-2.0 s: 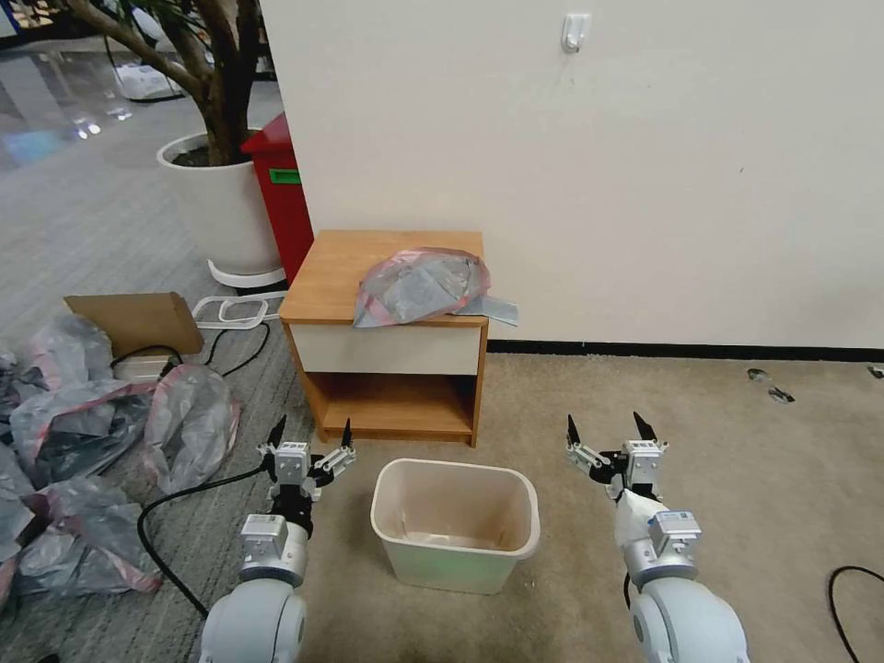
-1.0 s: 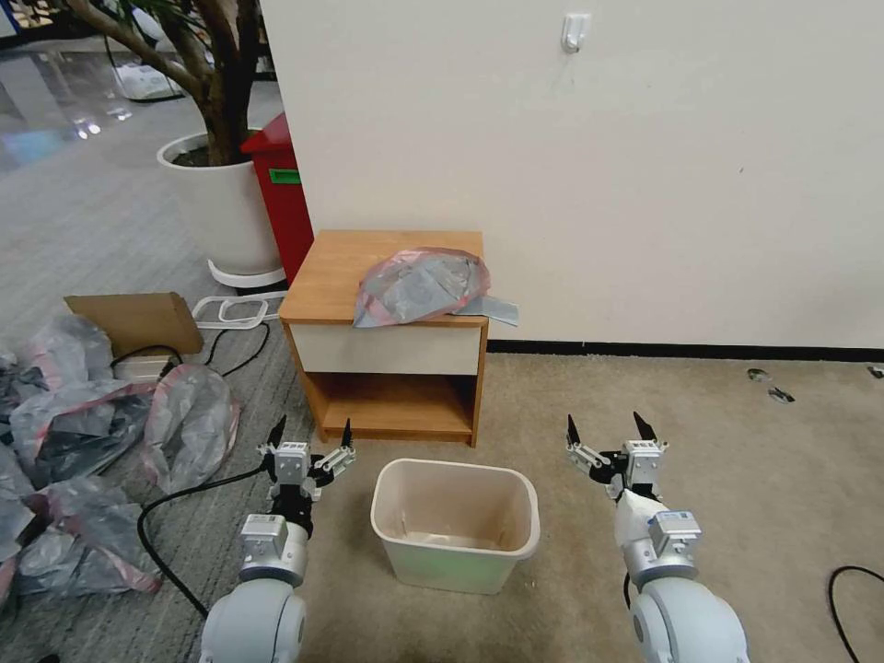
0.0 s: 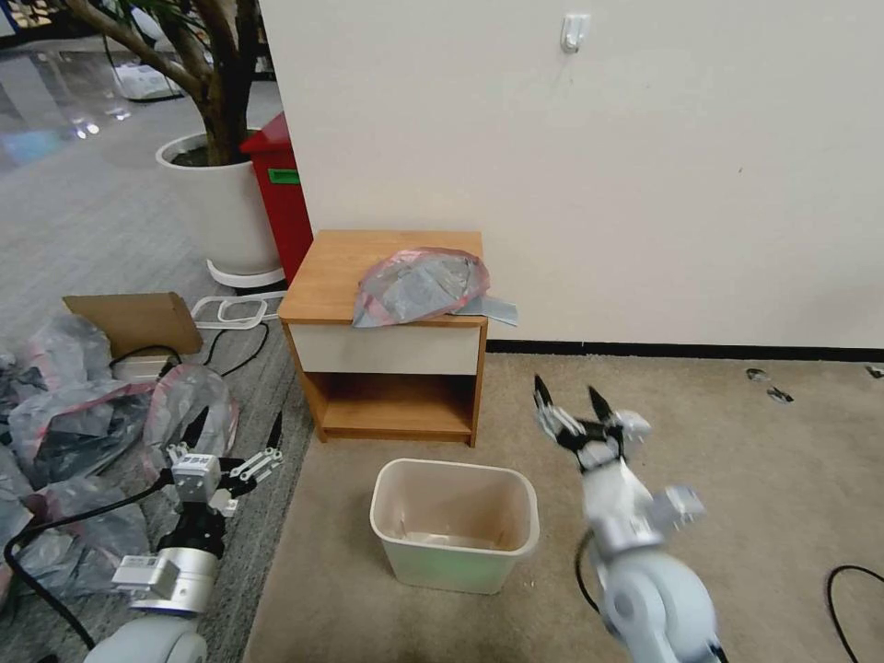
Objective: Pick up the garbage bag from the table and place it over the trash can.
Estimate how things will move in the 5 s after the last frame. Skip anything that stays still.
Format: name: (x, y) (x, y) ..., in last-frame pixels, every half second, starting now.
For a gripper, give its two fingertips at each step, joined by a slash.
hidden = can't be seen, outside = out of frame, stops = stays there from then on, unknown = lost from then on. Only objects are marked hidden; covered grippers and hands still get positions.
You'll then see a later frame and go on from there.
gray garbage bag with pink drawstring: (425, 287) (425, 287) (425, 287) (426, 287) (421, 301) (394, 367) (366, 434) (388, 499) (388, 500) (395, 508) (397, 510)
robot's left gripper: (209, 409)/(281, 413) (191, 403)/(269, 406) (185, 416)/(263, 418) (181, 422)/(260, 422) (179, 425)/(258, 425) (159, 431)/(240, 428) (152, 438)/(232, 432) (141, 440)/(223, 432) (175, 428)/(253, 428) (260, 410)/(321, 426) (287, 454)/(342, 464)
robot's right gripper: (593, 392)/(540, 382) (516, 353)/(494, 326) (510, 331)/(493, 302) (500, 309)/(492, 296) (495, 299)/(495, 299) (471, 328)/(471, 328) (440, 426)/(440, 426) (464, 483)/(463, 483) (502, 485)/(477, 481) (569, 450)/(513, 435) (566, 453)/(507, 437)

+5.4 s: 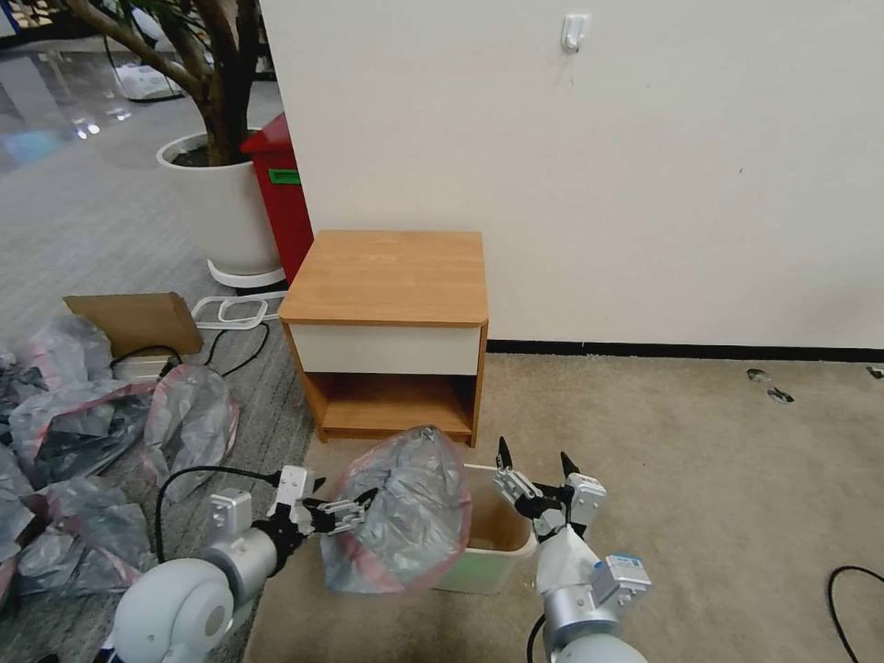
gray garbage bag with pink drawstring: (399, 511) (407, 513) (411, 514) (413, 513) (423, 517) (424, 518) (421, 516) (421, 515) (417, 513) (410, 510) (403, 508)
robot's left gripper: (327, 479)/(377, 488) (346, 486)/(395, 491) (330, 479)/(379, 476) (339, 477)/(388, 480) (358, 480)/(406, 484) (368, 489)/(407, 494) (325, 477)/(379, 487) (351, 466)/(400, 472) (368, 483)/(409, 491) (377, 493)/(396, 496) (380, 491)/(380, 491)
robot's right gripper: (562, 456)/(503, 441) (563, 457)/(503, 443) (559, 461)/(499, 448) (567, 463)/(506, 449) (571, 464)/(510, 450) (571, 466)/(509, 452) stops

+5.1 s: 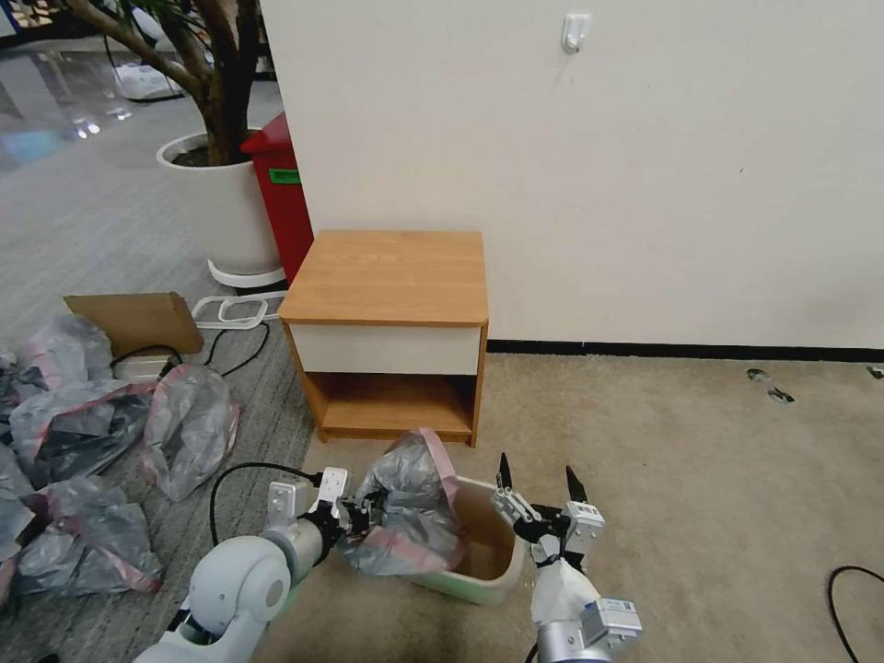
gray garbage bag with pink drawstring: (402, 507) (394, 487) (383, 475) (383, 474) (385, 476) (384, 474) (381, 471) (401, 457) (419, 446) (430, 443) (434, 441)
cream plastic trash can: (445, 530) (433, 505) (428, 489) (429, 488) (432, 491) (432, 490) (428, 486) (434, 488) (438, 488) (438, 477) (444, 472)
robot's left gripper: (380, 489)/(380, 489) (364, 452)/(364, 452) (348, 442)/(348, 442) (351, 435)/(352, 435) (353, 439)/(353, 439) (351, 437)/(351, 437) (346, 433)/(347, 433) (348, 437)/(348, 437) (358, 429)/(358, 429) (358, 418)/(358, 418) (361, 412)/(361, 412)
robot's right gripper: (568, 470)/(505, 457) (515, 421)/(447, 445) (470, 440)/(404, 479) (463, 470)/(403, 485) (455, 456)/(403, 461) (440, 453)/(418, 455) (427, 460)/(426, 460) (445, 438)/(444, 438) (511, 412)/(510, 412) (556, 425)/(554, 426) (579, 451)/(550, 465)

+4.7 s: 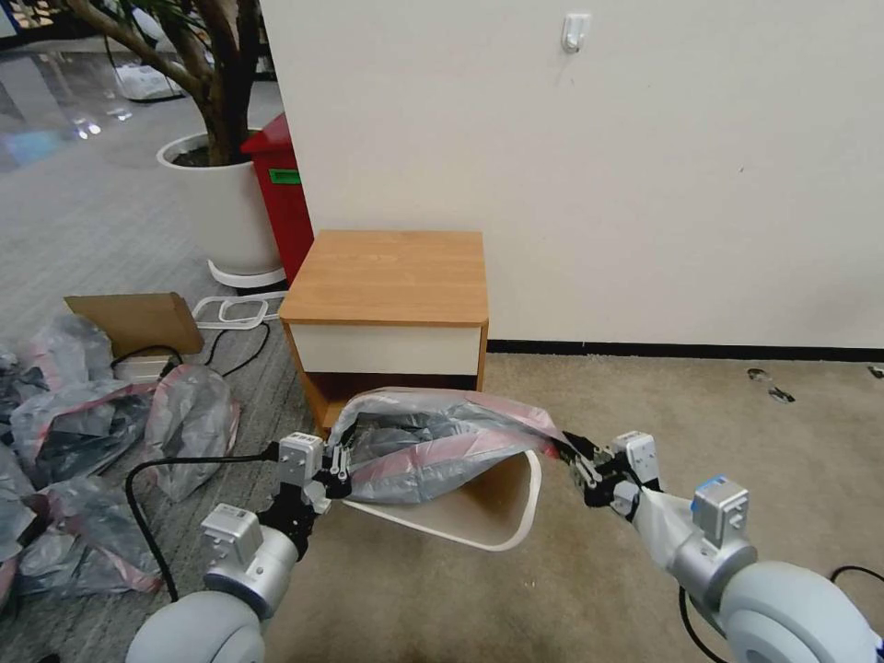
gray garbage bag with pink drawstring: (434, 442) (434, 441) (430, 429) (422, 421) (422, 420) (422, 425) (422, 430) (423, 433) (423, 435) (418, 436) (408, 435)
cream plastic trash can: (438, 472) (447, 472) (435, 461) (415, 458) (411, 455) (411, 457) (410, 458) (410, 459) (410, 459) (406, 455) (396, 444)
robot's left gripper: (357, 415)/(357, 415) (366, 412)/(366, 412) (349, 416)/(349, 416) (338, 412)/(339, 412) (336, 400)/(336, 400) (337, 409)/(337, 409) (334, 412)/(335, 412) (336, 412)/(336, 412) (336, 415)/(337, 415) (327, 411)/(328, 411) (318, 414)/(318, 414)
robot's right gripper: (566, 436)/(556, 440) (596, 448)/(554, 467) (617, 438)/(556, 454) (606, 403)/(546, 399) (479, 460)/(433, 458) (465, 496)/(414, 480) (466, 490)/(417, 471) (457, 484)/(411, 459) (447, 477)/(419, 464) (434, 473)/(432, 472) (437, 479)/(437, 479)

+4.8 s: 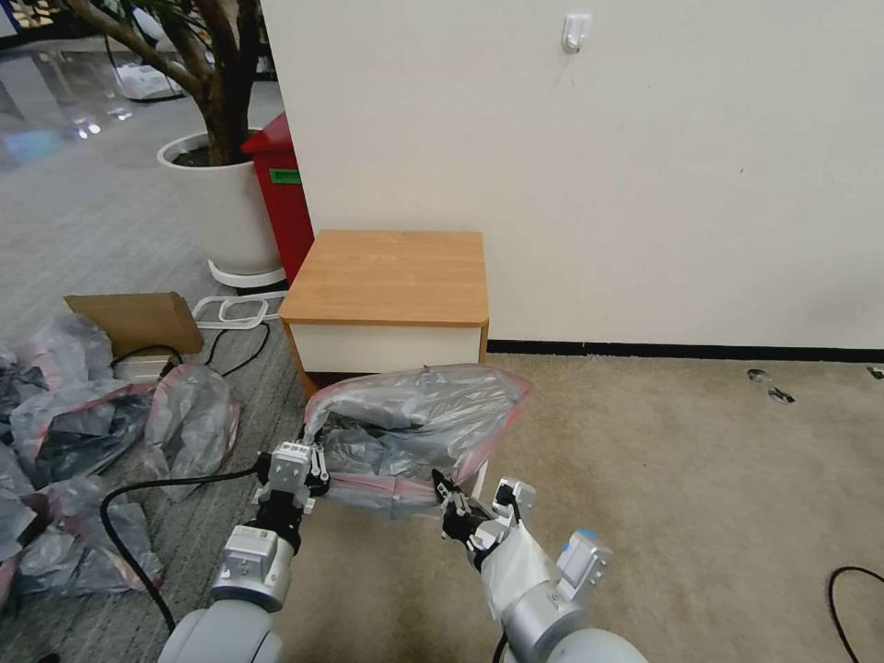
gray garbage bag with pink drawstring: (412, 436) (403, 434) (399, 435) (410, 428) (407, 443) (406, 455) (404, 470) (404, 478) (407, 481) (411, 480) (415, 476)
cream plastic trash can: (399, 449) (391, 438) (389, 438) (406, 427) (409, 438) (407, 451) (403, 465) (403, 471) (405, 472) stops
robot's left gripper: (320, 411)/(320, 411) (308, 416)/(308, 416) (308, 423)/(309, 423) (327, 433)/(327, 433) (335, 441)/(335, 441) (330, 448)/(330, 448) (325, 454)/(325, 454) (328, 458)/(328, 458) (332, 458)/(333, 458) stops
robot's right gripper: (433, 476)/(433, 476) (446, 488)/(446, 488) (451, 487)/(451, 487) (484, 474)/(484, 474) (513, 461)/(486, 467) (543, 465)/(488, 503) (516, 473)/(468, 530) (538, 425)/(478, 463) (520, 423)/(472, 447) (502, 426)/(488, 433) (499, 424)/(498, 424)

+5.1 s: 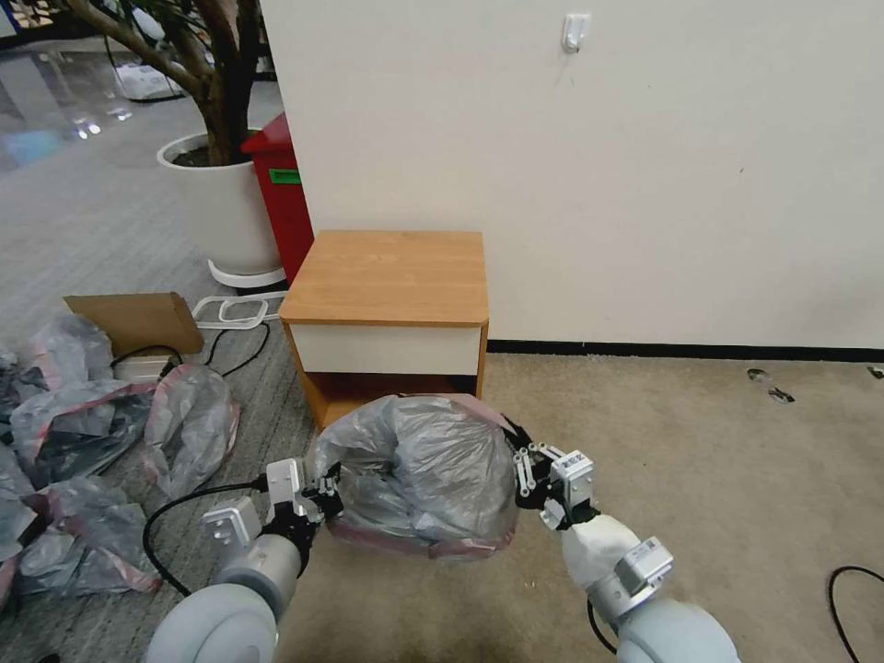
gray garbage bag with pink drawstring: (416, 475) (434, 463) (445, 460) (449, 455) (454, 451) (457, 448) (455, 449) (440, 454) (428, 443) (415, 480) (412, 506)
cream plastic trash can: (412, 471) (434, 461) (445, 459) (450, 454) (455, 449) (458, 445) (455, 446) (436, 451) (423, 440) (416, 481) (413, 507)
robot's left gripper: (339, 462)/(339, 462) (352, 455)/(352, 455) (376, 454)/(377, 454) (385, 458)/(386, 457) (390, 462)/(391, 461) (391, 463)/(393, 462) (389, 461)/(391, 460) (363, 455)/(363, 455) (351, 449)/(351, 449) (343, 464)/(343, 464) (334, 471)/(334, 471)
robot's right gripper: (502, 419)/(502, 419) (522, 415)/(522, 415) (522, 420)/(522, 420) (527, 412)/(527, 412) (530, 403)/(530, 403) (542, 400)/(540, 401) (551, 399)/(544, 405) (568, 401)/(530, 428) (594, 407)/(536, 438) (623, 323)/(544, 354) (484, 360)/(448, 398)

